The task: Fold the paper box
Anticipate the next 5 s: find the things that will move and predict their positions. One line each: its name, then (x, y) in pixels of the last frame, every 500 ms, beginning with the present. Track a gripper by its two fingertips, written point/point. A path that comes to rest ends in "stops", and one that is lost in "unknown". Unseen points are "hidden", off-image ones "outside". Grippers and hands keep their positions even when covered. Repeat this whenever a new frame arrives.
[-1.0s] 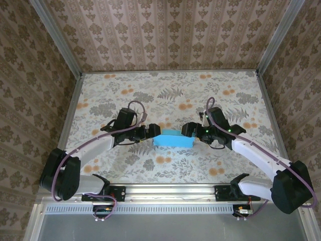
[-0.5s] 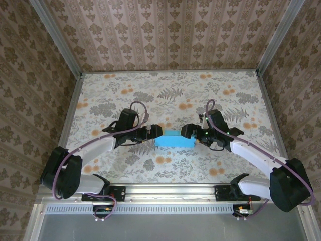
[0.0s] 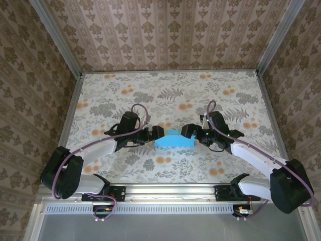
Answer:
blue paper box: (175, 139) (175, 143) (172, 146) (175, 142) (177, 143) (177, 143) (177, 143) (177, 141) (176, 139) (175, 135) (174, 131)
robot's left gripper: (154, 139)/(165, 135) (154, 146)/(165, 144) (153, 154)/(165, 155) (154, 156)/(165, 157) (147, 157)/(159, 156) (144, 140)/(157, 139) (150, 133)/(164, 134) (157, 134)/(170, 134) (161, 130)/(173, 129) (158, 122)/(170, 121) (144, 117)/(158, 120)
robot's right gripper: (181, 133)/(194, 138) (182, 139)/(194, 142) (181, 143)/(193, 144) (182, 151)/(194, 151) (184, 152)/(197, 153) (185, 148)/(198, 151) (184, 147)/(198, 151) (183, 145)/(197, 150) (180, 140)/(195, 144) (177, 128)/(192, 132) (182, 127)/(198, 128)

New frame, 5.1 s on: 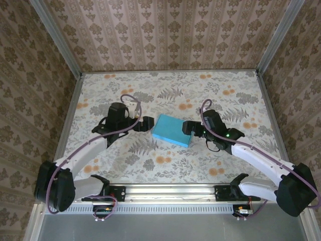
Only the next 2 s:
robot's left gripper: (139, 118)/(153, 120) (101, 117)/(118, 115) (100, 117)/(117, 117) (98, 114)/(115, 114) (98, 113)/(115, 113)
robot's right gripper: (185, 126)/(202, 127) (203, 116)/(222, 116) (217, 110)/(236, 112) (217, 111)/(236, 111) (216, 111)/(233, 111)

